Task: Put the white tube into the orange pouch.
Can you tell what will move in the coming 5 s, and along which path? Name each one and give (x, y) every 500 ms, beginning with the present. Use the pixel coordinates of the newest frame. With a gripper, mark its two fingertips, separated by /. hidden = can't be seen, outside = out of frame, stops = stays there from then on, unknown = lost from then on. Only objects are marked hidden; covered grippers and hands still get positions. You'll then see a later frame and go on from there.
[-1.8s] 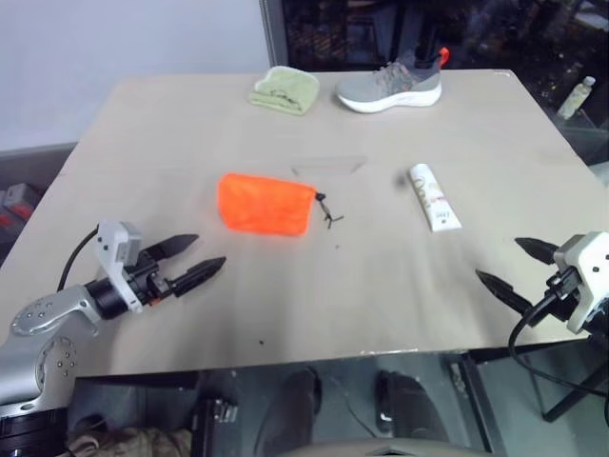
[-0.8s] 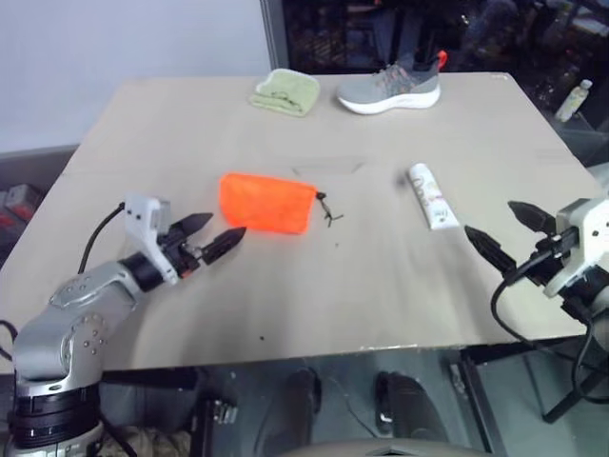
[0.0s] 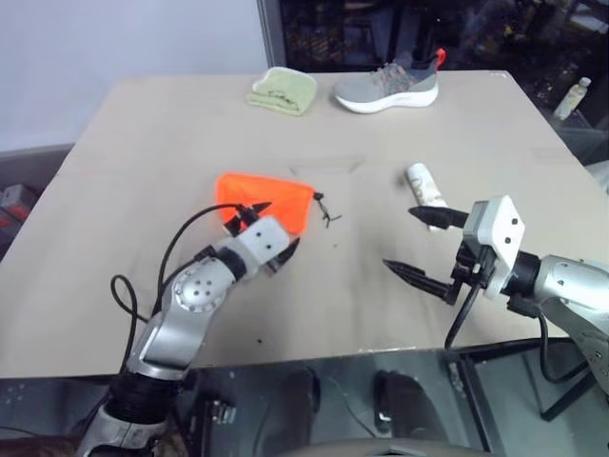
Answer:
orange drawstring pouch: (265, 204) (265, 204) (265, 204) (265, 204) (289, 192) (293, 234) (294, 255) (294, 257) (295, 257) (297, 258) (300, 258)
left gripper: (272, 202)/(300, 238) (269, 206)/(300, 236) (271, 196)/(301, 227) (281, 210)/(294, 225) (315, 180)/(319, 186) (281, 233)/(284, 243) (264, 267)/(264, 295) (289, 261)/(294, 288) (291, 263)/(296, 288) (292, 261)/(292, 286) (292, 259)/(288, 284)
right gripper: (408, 210)/(383, 259) (409, 212)/(383, 261) (413, 215)/(386, 262) (414, 214)/(386, 262) (417, 209)/(388, 253) (417, 209)/(386, 252) (411, 227)/(384, 272) (413, 227)/(384, 272) (415, 228)/(385, 274) (417, 226)/(386, 270) (419, 223)/(386, 266)

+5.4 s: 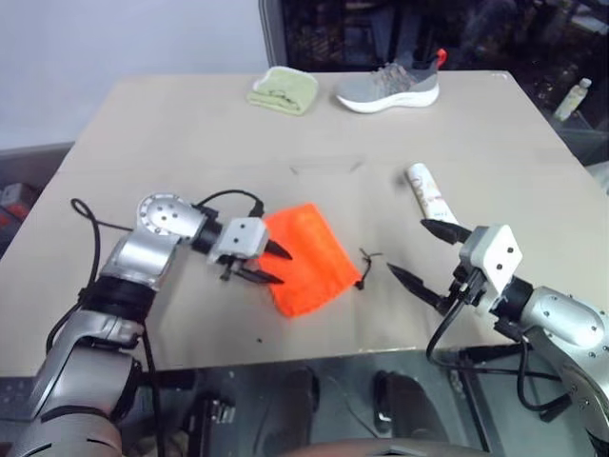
orange drawstring pouch: (302, 259) (302, 259) (303, 259) (305, 259) (304, 259) (303, 259) (305, 249) (307, 243) stops
white tube: (433, 197) (433, 197) (433, 197) (433, 197) (433, 197) (433, 197) (433, 197) (433, 197) (429, 202) (409, 229) (390, 256)
left gripper: (292, 258)/(285, 283) (303, 277)/(292, 295) (306, 288)/(300, 296) (314, 269)/(312, 274) (309, 276)/(309, 289) (304, 284)/(306, 304) (312, 265)/(311, 269) (311, 236)/(310, 239) (305, 226)/(304, 229) (307, 223)/(306, 226) (310, 221)/(309, 223)
right gripper: (421, 221)/(386, 263) (422, 226)/(388, 266) (417, 241)/(386, 286) (410, 251)/(382, 302) (413, 249)/(384, 297) (416, 247)/(386, 292) (417, 242)/(386, 287) (434, 224)/(403, 255) (457, 197)/(432, 208) (436, 228)/(418, 241) (416, 260)/(403, 274)

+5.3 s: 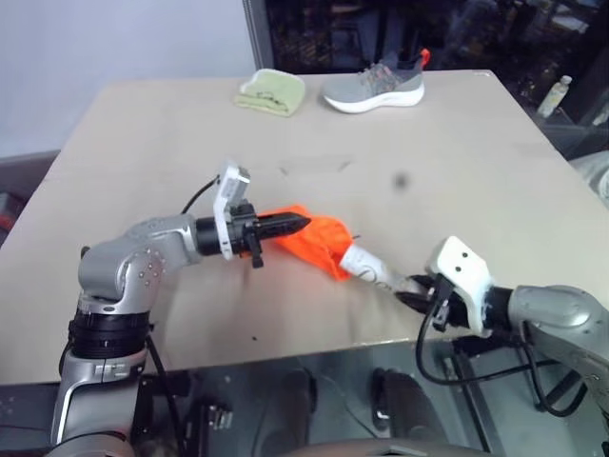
orange drawstring pouch: (304, 240) (299, 244) (296, 248) (290, 248) (290, 254) (290, 258) (286, 256) (277, 253) (292, 225) (306, 196) (335, 167)
white tube: (378, 272) (349, 265) (324, 257) (312, 258) (310, 263) (311, 267) (309, 266) (304, 266) (315, 232) (327, 197) (342, 174)
left gripper: (311, 219)/(310, 222) (315, 231)/(314, 234) (319, 237)/(318, 241) (314, 242)/(313, 246) (296, 252)/(303, 272) (289, 267)/(299, 294) (282, 275)/(293, 305) (269, 277)/(283, 305) (271, 252)/(288, 276) (273, 227)/(294, 247) (285, 211)/(306, 224)
right gripper: (404, 279)/(395, 294) (374, 268)/(363, 285) (348, 259)/(337, 278) (334, 242)/(315, 276) (364, 222)/(344, 263) (363, 218)/(352, 262) (346, 228)/(346, 263) (330, 231)/(335, 243) (323, 186)/(326, 196) (315, 141)/(317, 148) (340, 113)/(340, 118)

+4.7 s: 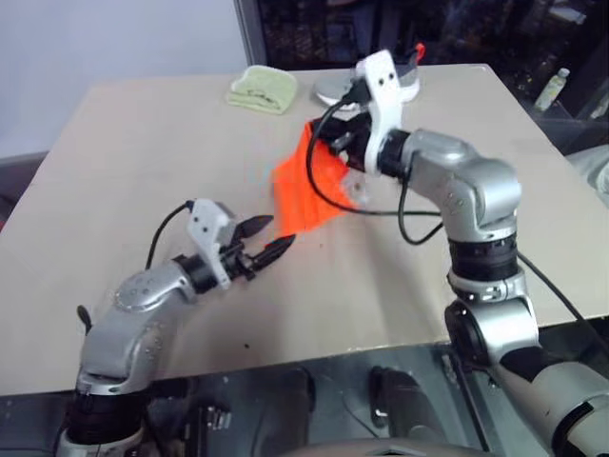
orange drawstring pouch: (312, 185) (345, 170) (349, 167) (348, 162) (343, 159) (347, 128) (340, 137) (330, 159) (329, 159) (326, 155) (322, 156)
white tube: (332, 184) (345, 181) (346, 179) (344, 171) (339, 163) hidden hidden hidden hidden hidden hidden
left gripper: (274, 217)/(296, 235) (299, 203)/(320, 213) (323, 189)/(345, 198) (344, 177)/(366, 187) (331, 156)/(335, 159) (328, 97)/(331, 101) (322, 97)/(324, 101) (313, 112)/(315, 117) (312, 113)/(314, 118) (310, 106)/(312, 111) (301, 112)/(303, 117)
right gripper: (312, 123)/(313, 129) (360, 117)/(359, 123) (366, 119)/(365, 124) (361, 118)/(360, 124) (370, 116)/(369, 122) (390, 90)/(392, 97) (382, 125)/(372, 137) (367, 177)/(341, 194) (356, 188)/(331, 204) (341, 190)/(319, 207) (354, 194)/(344, 204)

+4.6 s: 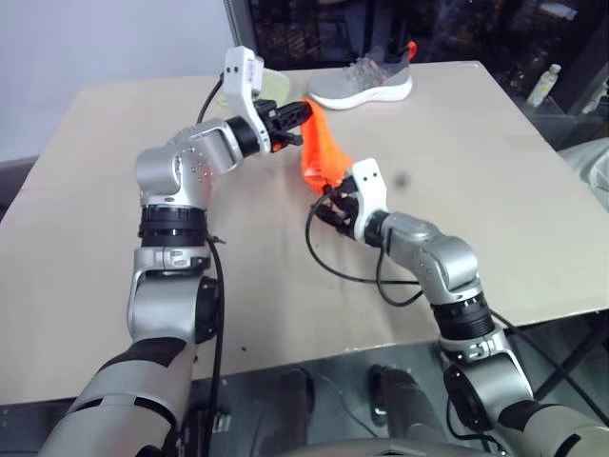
orange drawstring pouch: (325, 154) (321, 157) (334, 197) (347, 241) (345, 257) (345, 261) (352, 264) (355, 265) (350, 263) (343, 259) (336, 254)
left gripper: (309, 105)/(311, 109) (298, 114)/(301, 119) (325, 192)/(327, 196) (365, 221)/(371, 241) (343, 244)/(339, 282) (413, 217)/(422, 259) (432, 224)/(441, 258) (437, 241)/(441, 253) (413, 259)/(415, 268) (388, 263)/(390, 272) (370, 261)/(371, 270)
right gripper: (337, 190)/(315, 208) (358, 195)/(351, 203) (381, 215)/(380, 220) (398, 229)/(398, 233) (408, 230)/(407, 235) (420, 233)/(420, 239) (434, 237)/(434, 242) (438, 240)/(438, 245) (446, 238)/(446, 243) (467, 222)/(467, 227) (482, 216)/(483, 221)

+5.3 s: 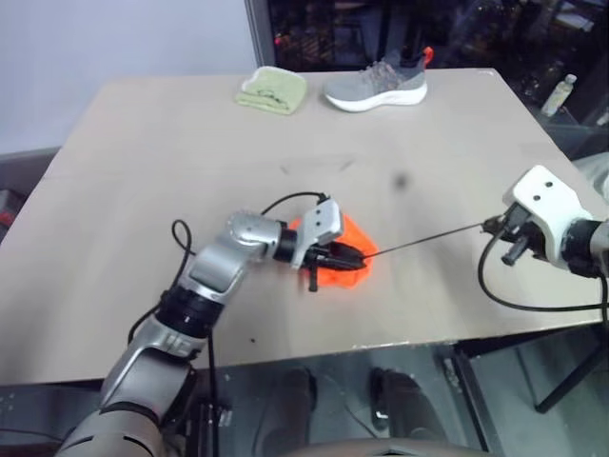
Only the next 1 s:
left gripper: (365, 256)/(366, 266) (313, 248)/(324, 268) (257, 242)/(277, 273)
right gripper: (482, 224)/(483, 228) (495, 245)/(478, 267) (510, 264)/(475, 303)

